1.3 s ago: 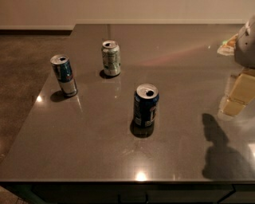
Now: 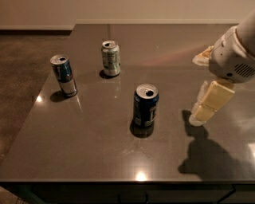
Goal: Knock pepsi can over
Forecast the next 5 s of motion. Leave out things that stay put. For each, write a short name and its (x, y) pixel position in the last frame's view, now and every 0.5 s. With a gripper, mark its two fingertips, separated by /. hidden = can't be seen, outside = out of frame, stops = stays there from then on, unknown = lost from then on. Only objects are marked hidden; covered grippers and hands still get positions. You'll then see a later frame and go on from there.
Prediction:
blue Pepsi can: (145, 106) (145, 106) (145, 106) (145, 106) (145, 106) (145, 102) (145, 100) (155, 90) (166, 84) (171, 84) (175, 84)
robot gripper: (194, 123)/(194, 61) (176, 123)/(180, 65) (159, 124)/(167, 70) (146, 123)/(156, 75) (142, 120)/(150, 80) (140, 111)/(146, 86) (139, 107)/(144, 88) (149, 97)/(152, 79) (160, 91)/(161, 75) (166, 91)/(166, 75) (171, 91)/(170, 76)

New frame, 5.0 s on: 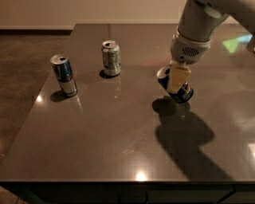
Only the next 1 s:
blue Pepsi can: (175, 84) (167, 87) (144, 93)
robot gripper: (171, 91)/(170, 76) (172, 96)/(169, 73) (172, 105)/(167, 64)

